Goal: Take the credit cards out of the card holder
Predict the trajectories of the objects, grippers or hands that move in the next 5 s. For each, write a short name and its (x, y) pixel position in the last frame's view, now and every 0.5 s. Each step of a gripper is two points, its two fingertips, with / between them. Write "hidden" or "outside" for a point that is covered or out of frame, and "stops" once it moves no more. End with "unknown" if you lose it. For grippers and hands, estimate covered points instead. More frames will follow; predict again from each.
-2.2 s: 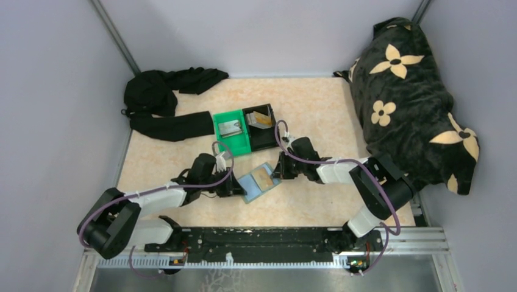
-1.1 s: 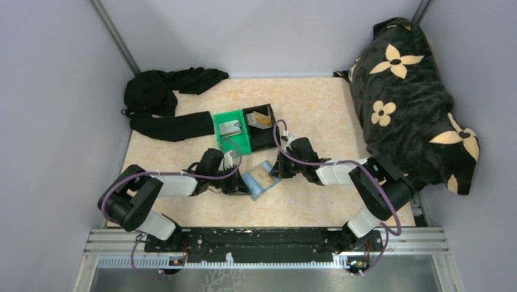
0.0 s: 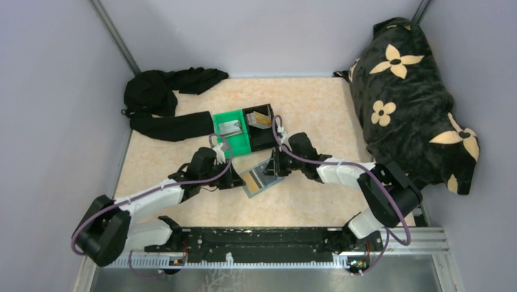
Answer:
robot's left gripper: (244, 183)/(245, 183) (253, 187)/(254, 187) (254, 186)/(255, 186) (253, 185)/(253, 185) (252, 186)/(253, 185) (252, 185)/(253, 185) (252, 185)/(252, 185) (251, 185)/(251, 184) (246, 181)/(247, 181) (256, 185)/(256, 185) (255, 187)/(255, 187)
robot's right gripper: (262, 174)/(263, 174) (260, 176)/(264, 176) (265, 177)/(268, 177) (264, 182)/(266, 182) (265, 183)/(265, 183) (267, 185)/(267, 185) (267, 185)/(267, 185) (268, 186)/(269, 186) (267, 185)/(269, 185) stops

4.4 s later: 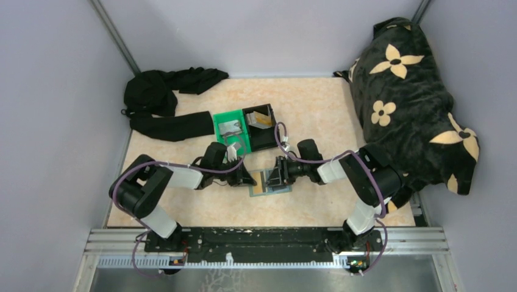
robot's right gripper: (265, 184)/(269, 185) (264, 184)/(268, 184) (259, 181)/(264, 181) (257, 179)/(259, 181) (255, 183)/(258, 183) (258, 184)/(261, 185) (261, 185)/(264, 185) (261, 185)/(264, 186) stops

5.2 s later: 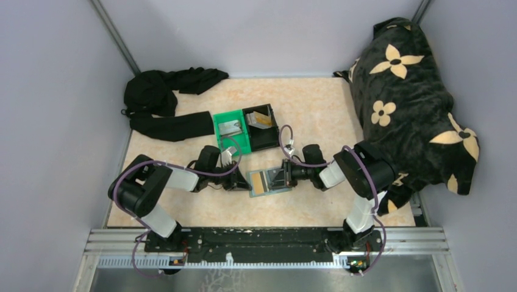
robot's right gripper: (268, 185)/(268, 185) (266, 184)/(270, 184) (261, 180)/(267, 179) (257, 181)/(262, 181) (255, 182)/(258, 183) (250, 185)/(254, 186) (254, 185)/(257, 186) (259, 184)/(263, 185) (266, 185)/(267, 185) (268, 183)/(270, 183) (268, 183)/(271, 183)

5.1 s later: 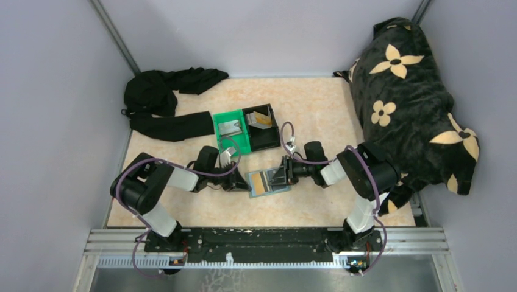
robot's right gripper: (268, 182)/(271, 183) (262, 185)/(265, 185) (258, 179)/(261, 180) (255, 183)/(258, 183) (250, 188)/(253, 188) (252, 189)/(254, 190) (257, 189)/(260, 189) (262, 188)/(265, 188) (267, 185)/(270, 185) (270, 184)/(272, 184) (271, 184)/(271, 184)

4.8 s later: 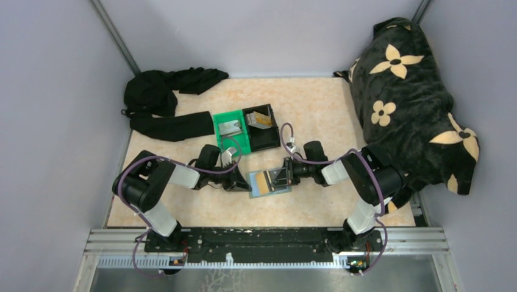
gold card with black stripe: (265, 182) (272, 178) (276, 176) (280, 169) (280, 173) (279, 176) (277, 180) (277, 174) (241, 125) (230, 120) (231, 122)
robot's left gripper: (251, 189)/(251, 189) (251, 189)/(251, 189) (251, 189)/(251, 189) (249, 187)/(256, 184) (249, 174)/(257, 174) (260, 171)/(265, 174) (270, 178)/(271, 180) (272, 178)/(272, 178) (236, 113)/(236, 113) (226, 121)/(226, 121) (230, 122)/(230, 122)
robot's right gripper: (271, 184)/(271, 184) (276, 181)/(276, 181) (284, 174)/(284, 174) (290, 164)/(290, 164) (290, 170)/(290, 170) (286, 178)/(286, 178) (283, 180)/(283, 180) (285, 179)/(285, 178) (293, 158)/(294, 158) (287, 158)/(288, 158) (286, 157)/(287, 157)

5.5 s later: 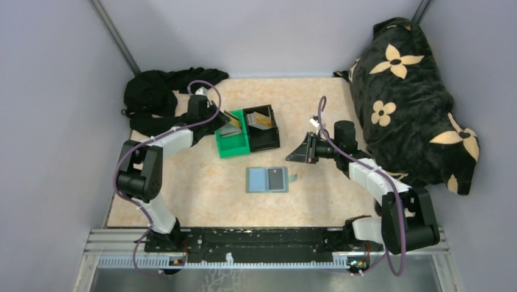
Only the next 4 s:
robot's left gripper: (229, 119)/(229, 119) (229, 121)/(229, 121) (223, 124)/(226, 121) (225, 116)/(229, 114) (264, 139)/(267, 139) (258, 179)/(258, 179) (260, 182)/(260, 182) (265, 179)/(267, 179) (261, 182)/(267, 180)
robot's right gripper: (286, 158)/(286, 158) (286, 159)/(286, 159) (286, 159)/(286, 159) (286, 159)/(286, 159) (292, 165)/(298, 166) (284, 180)/(288, 180) (282, 183)/(286, 183) stops

